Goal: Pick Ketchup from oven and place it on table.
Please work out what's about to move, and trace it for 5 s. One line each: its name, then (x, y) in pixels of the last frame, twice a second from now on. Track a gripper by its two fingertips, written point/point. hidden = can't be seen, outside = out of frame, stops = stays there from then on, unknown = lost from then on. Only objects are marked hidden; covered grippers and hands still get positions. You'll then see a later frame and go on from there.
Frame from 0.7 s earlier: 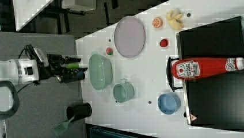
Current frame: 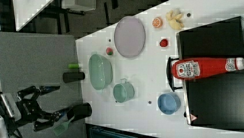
red plush ketchup bottle: (205, 67) (205, 67) (205, 67) (205, 68) (208, 71) (206, 73) (189, 68) (139, 55) (135, 60) (135, 67) (136, 74)
black two-finger gripper: (60, 88)/(72, 108) (103, 76)/(112, 99) (146, 65)/(152, 90) (184, 55)/(187, 82) (186, 59)/(188, 81) (184, 61)/(185, 80) (170, 57)/(172, 77) (123, 46)/(131, 68) (122, 55)/(130, 73) (125, 65)/(132, 79) (129, 74)/(135, 85)

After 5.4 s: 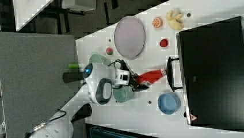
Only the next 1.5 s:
black two-finger gripper: (141, 76)/(149, 87) (122, 71)/(130, 84) (103, 66)/(111, 80) (84, 60)/(92, 76)

